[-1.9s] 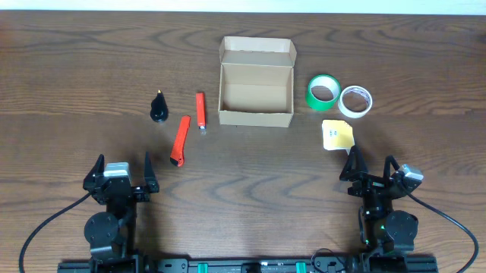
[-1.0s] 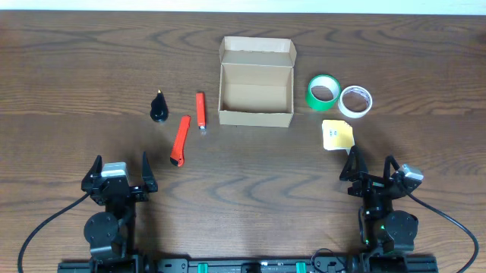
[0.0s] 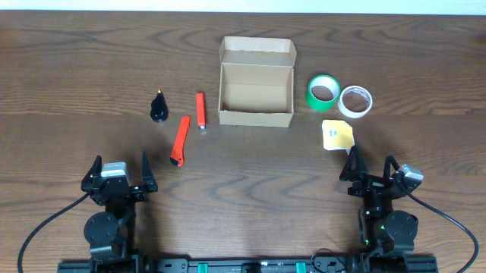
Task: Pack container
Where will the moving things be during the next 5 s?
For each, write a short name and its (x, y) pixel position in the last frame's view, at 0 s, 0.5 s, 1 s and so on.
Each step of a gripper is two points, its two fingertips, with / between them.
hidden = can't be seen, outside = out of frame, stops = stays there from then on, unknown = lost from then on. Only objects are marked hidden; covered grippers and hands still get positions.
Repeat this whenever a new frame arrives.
robot's left gripper: (101, 157)/(142, 153) (101, 157)/(142, 153) (101, 158)/(142, 153) (105, 164)/(142, 155) (79, 120)/(124, 113) (84, 95)/(127, 97) stops
robot's right gripper: (356, 147)/(387, 155) (356, 147)/(388, 155) (352, 148)/(384, 155) (336, 154)/(367, 161) (354, 101)/(392, 112) (344, 90)/(378, 100) (335, 76)/(362, 83) (320, 78)/(349, 81) (322, 77)/(346, 80) (326, 88)/(336, 89) (338, 86)/(339, 86)

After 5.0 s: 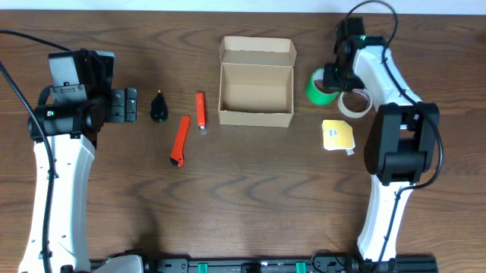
green tape roll: (323, 86) (312, 40) (256, 62) (242, 81) (240, 88) (241, 93) stops
robot's right gripper: (338, 86)/(339, 86) (333, 32)/(334, 32) (259, 57)/(260, 56) (255, 76)/(255, 75) (252, 79)/(253, 79) (247, 87)/(258, 82) (251, 63)/(267, 57) (338, 21)/(362, 19) (378, 92)/(397, 98) (366, 100)/(383, 105) (364, 104)/(378, 109)

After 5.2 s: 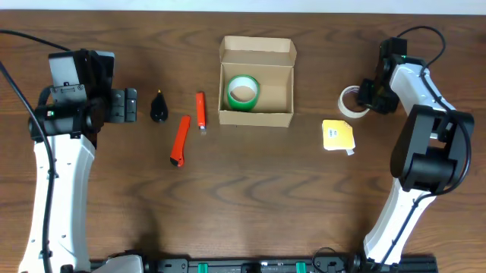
white tape roll: (355, 102) (352, 97) (320, 39) (249, 65) (244, 82) (242, 90) stops
robot's right gripper: (366, 106)/(373, 109) (371, 109)/(371, 109) (332, 30)/(332, 30) (261, 60)/(261, 60) (258, 75)/(258, 75) (254, 86)/(254, 86) (250, 87)/(259, 84) (262, 51)/(275, 46) (392, 32)/(414, 34) (346, 127)/(375, 132) (333, 131)/(368, 136)

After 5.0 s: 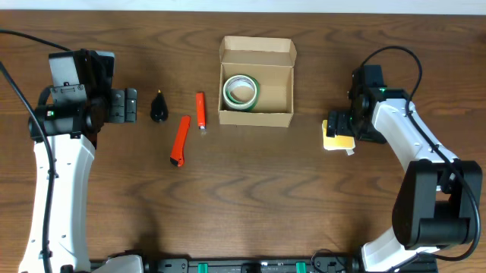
yellow sticky note pack: (338, 135) (338, 135) (338, 135) (337, 134) (336, 134) (336, 132) (338, 118) (319, 83) (264, 59) (241, 68) (241, 82)
robot's right gripper: (333, 132)/(368, 136) (329, 131)/(363, 134) (327, 134)/(362, 134) (322, 143)/(356, 143) (322, 140)/(352, 139) (326, 139)/(349, 138) (329, 120)/(353, 119) (315, 87)/(340, 83) (245, 72)/(270, 60) (236, 80)/(257, 69) (231, 93)/(255, 80)

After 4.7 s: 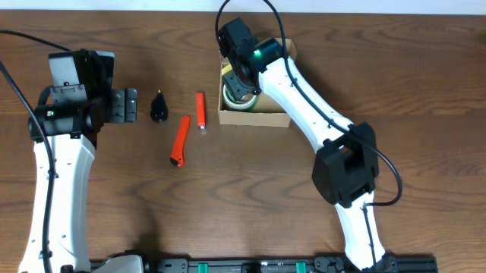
robot's left gripper: (85, 95)/(128, 99) (85, 95)/(128, 99) (85, 95)/(128, 99) (85, 95)/(128, 99) (108, 94)/(148, 96) (140, 94)/(154, 94) (133, 100)/(153, 100) (175, 98)/(193, 101) (194, 102)/(210, 105) (193, 108)/(208, 109) (197, 112)/(204, 112)
robot's right gripper: (235, 89)/(255, 78) (229, 93)/(258, 77) (230, 92)/(260, 75) (281, 29)/(330, 14) (419, 38)/(468, 51) (413, 52)/(458, 66) stops

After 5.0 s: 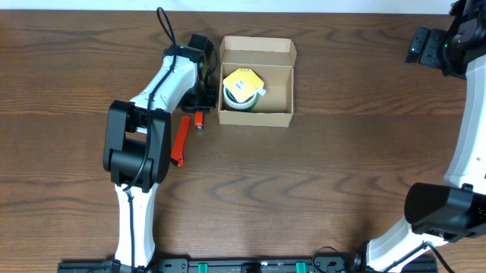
red stapler: (200, 110) (196, 90) (193, 71) (259, 83) (286, 86) (284, 91) (280, 94) (276, 96) (273, 97) stops
robot's left gripper: (197, 112)/(204, 112) (195, 115)/(200, 115) (189, 70)/(195, 70) (256, 82)/(262, 84) (285, 75)/(291, 77) (280, 89)/(286, 91) (277, 83)/(282, 84) (278, 88)/(283, 90) (275, 87)/(287, 90) (269, 74)/(282, 79) (181, 34)/(204, 39)

